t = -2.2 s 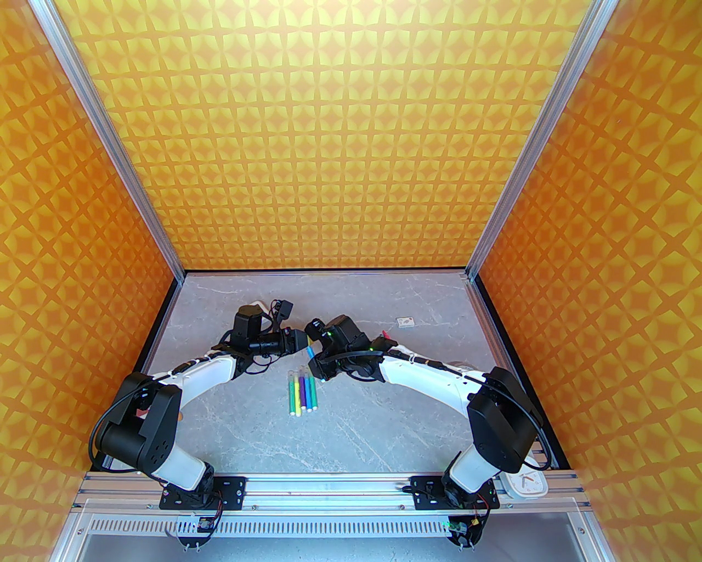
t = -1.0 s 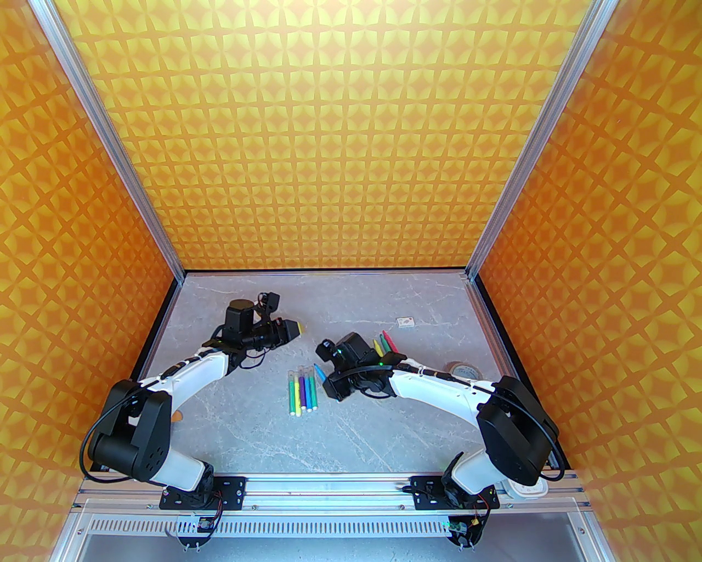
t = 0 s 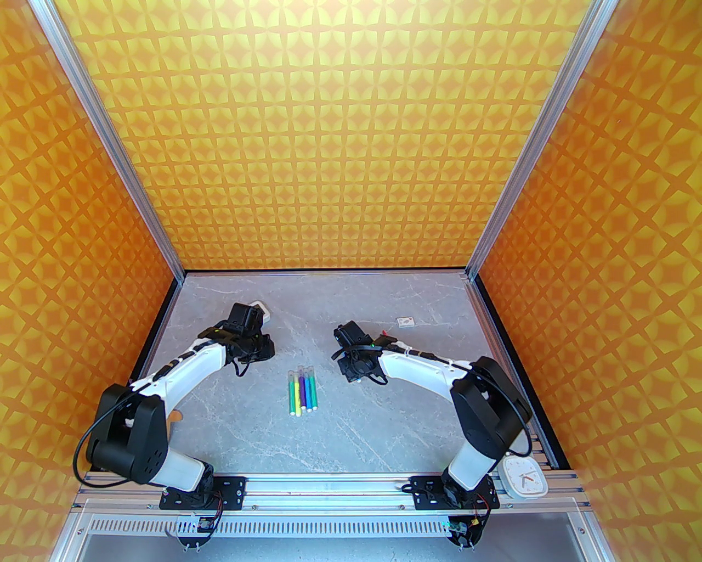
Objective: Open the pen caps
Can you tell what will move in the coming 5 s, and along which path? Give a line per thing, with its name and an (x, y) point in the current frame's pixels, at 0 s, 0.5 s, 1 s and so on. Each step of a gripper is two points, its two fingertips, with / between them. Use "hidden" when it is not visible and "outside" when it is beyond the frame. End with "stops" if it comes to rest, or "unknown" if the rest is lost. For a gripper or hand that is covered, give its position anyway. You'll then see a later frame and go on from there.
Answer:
blue marker: (352, 366) (360, 363) (364, 364) (366, 365) (367, 367) (367, 367) (367, 367) (367, 367) (367, 367) hidden hidden
left gripper: (270, 348)/(268, 352) (262, 351)/(260, 356) (259, 351)/(257, 355) (257, 350)/(255, 355) (256, 350)/(252, 355) (259, 348)/(252, 353) (263, 344)/(255, 350) (270, 345)/(265, 352) (270, 353)/(267, 360) (264, 354)/(263, 363) (262, 355)/(261, 364)
right gripper: (351, 369)/(355, 367) (359, 368)/(364, 366) (363, 368)/(367, 366) (365, 368)/(369, 366) (365, 369)/(370, 367) (365, 370)/(371, 368) (365, 370)/(371, 368) (362, 371)/(370, 367) (347, 375)/(355, 370) (322, 385)/(330, 382) (315, 389)/(323, 387)

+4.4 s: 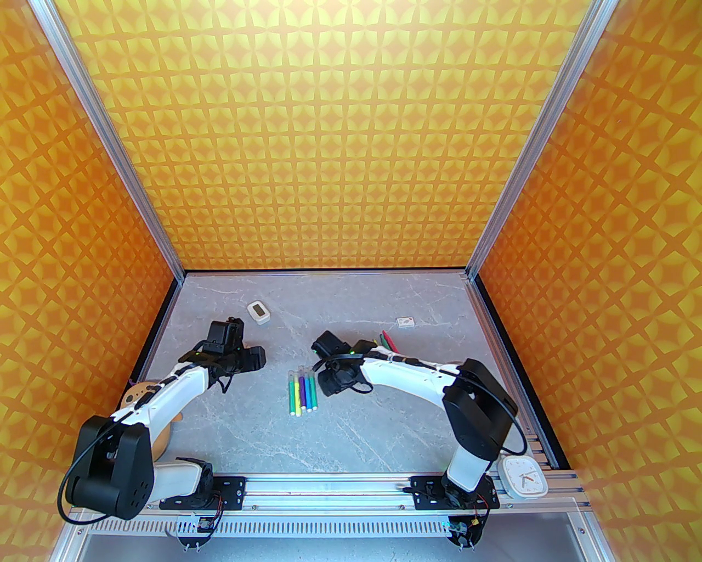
green marker: (314, 392) (314, 392) (314, 392) (319, 388) (320, 387) (320, 384) (320, 379) (319, 375) (314, 372) (309, 370) (308, 368)
clear pen cap: (311, 372) hidden hidden hidden hidden hidden hidden (310, 358) (304, 355) (299, 353) (300, 349)
left gripper: (264, 353)/(263, 362) (263, 355)/(262, 364) (261, 357)/(260, 366) (261, 357)/(260, 366) (260, 356)/(259, 365) (264, 354)/(263, 363) (268, 351)/(268, 361) (276, 348)/(276, 358) (292, 343)/(291, 354) (297, 342)/(296, 353) (301, 345)/(298, 354)
right gripper: (324, 384)/(331, 381) (316, 389)/(325, 386) (309, 393)/(318, 391) (317, 390)/(323, 387) (318, 390)/(324, 386) (318, 386)/(324, 383) (319, 381)/(324, 379) (318, 377)/(322, 375) (313, 375)/(317, 373) (309, 375)/(313, 373) (308, 372)/(313, 370)

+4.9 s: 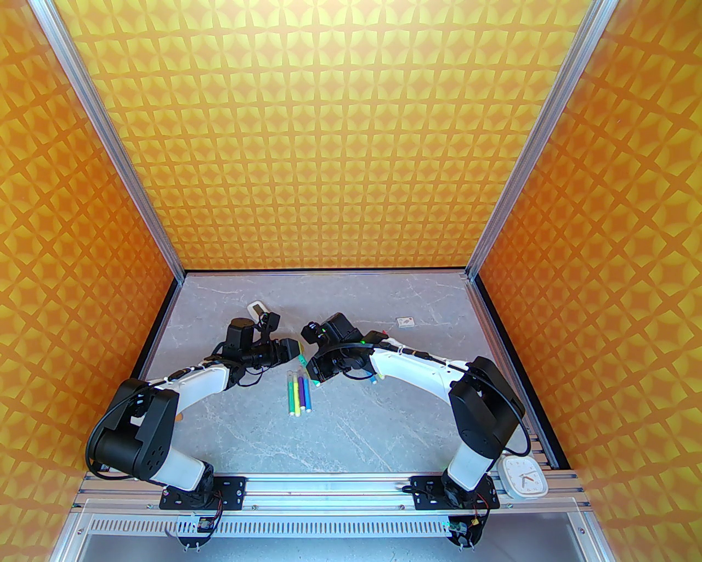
green marker: (308, 368) (309, 367) (310, 366) (310, 366) (312, 366) (314, 368) (318, 374) (321, 380) (331, 378) (338, 374) hidden
clear pen cap: (299, 349) (300, 348) (300, 347) (301, 346) (300, 346) (297, 345) (285, 337) (273, 328) (266, 327) (263, 329) hidden
left gripper: (301, 345)/(298, 355) (301, 344)/(299, 352) (301, 344)/(300, 350) (302, 344)/(301, 348) (301, 344)/(300, 348) (298, 342)/(297, 346) (287, 334)/(285, 338) (275, 326)/(273, 330) (267, 325)/(266, 329) (263, 337)/(262, 341) (264, 351)/(262, 355)
right gripper: (308, 372)/(313, 370) (309, 372)/(313, 370) (309, 371)/(313, 369) (309, 371)/(314, 369) (312, 372)/(316, 369) (315, 373)/(319, 370) (320, 380)/(324, 377) (326, 387)/(329, 384) (334, 385)/(338, 382) (345, 378)/(349, 375) (352, 374)/(356, 372)

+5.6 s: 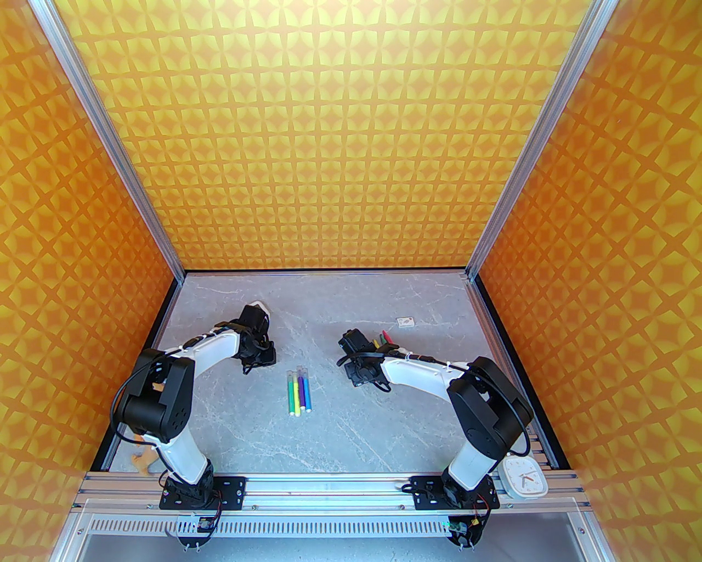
right gripper: (355, 374)/(360, 372) (358, 375)/(362, 373) (355, 376)/(361, 373) (353, 376)/(360, 372) (347, 375)/(355, 371) (332, 375)/(339, 371) (315, 381)/(322, 378) (305, 386)/(313, 384) (303, 391)/(312, 389) stops

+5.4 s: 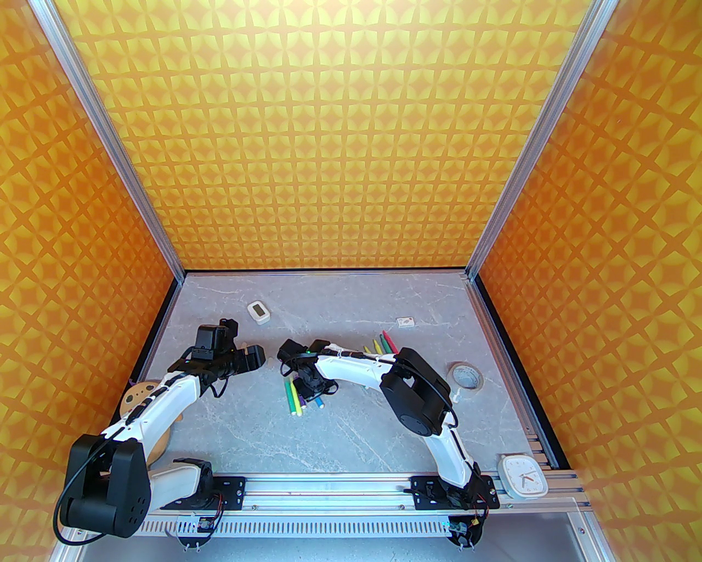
blue marker: (313, 391) (322, 384) (327, 376) (322, 373) (319, 370) stops
clear pen cap: hidden hidden (316, 357) (312, 354) (309, 351) (307, 348) stops
left gripper: (263, 351)/(263, 360) (265, 350)/(265, 359) (276, 346)/(276, 355) (293, 341)/(293, 352) (303, 340)/(301, 351) (308, 341)/(306, 351) stops
right gripper: (310, 392)/(315, 390) (319, 385)/(324, 383) (324, 378)/(329, 376) (320, 376)/(325, 373) stops

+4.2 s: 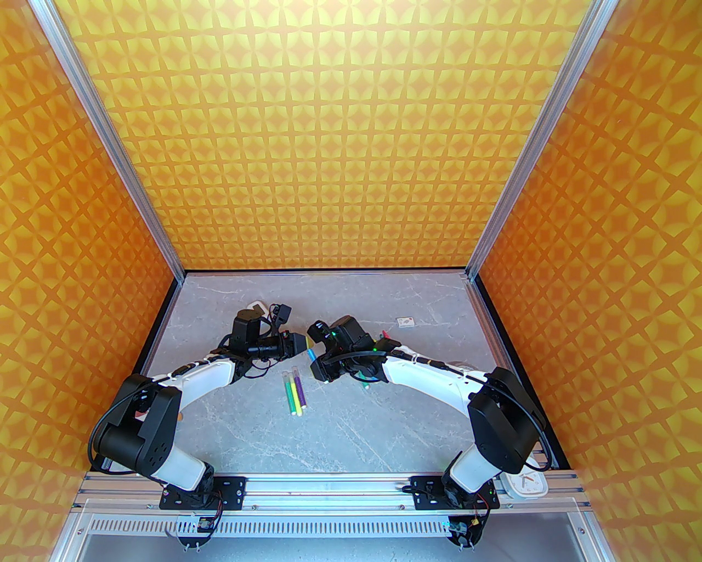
blue marker: (317, 364) (318, 365) (320, 366) (320, 367) (321, 366) (332, 384) (342, 381) hidden hidden hidden (354, 373)
clear pen cap: (307, 345) (306, 345) (306, 345) (305, 347) (305, 346) (295, 325) hidden hidden hidden hidden hidden
left gripper: (309, 341)/(307, 346) (309, 341)/(306, 346) (308, 342)/(306, 347) (308, 343)/(305, 349) (308, 343)/(305, 348) (297, 323)/(295, 327) (284, 324)/(282, 329) (277, 343)/(274, 348) (272, 351)/(270, 356) (268, 355)/(266, 359) (265, 355)/(262, 360)
right gripper: (316, 370)/(320, 368) (319, 371)/(323, 368) (321, 373)/(325, 370) (322, 374)/(326, 371) (323, 372)/(328, 369) (335, 390)/(339, 386) (343, 385)/(347, 382) (347, 377)/(351, 374) (349, 375)/(353, 373) stops

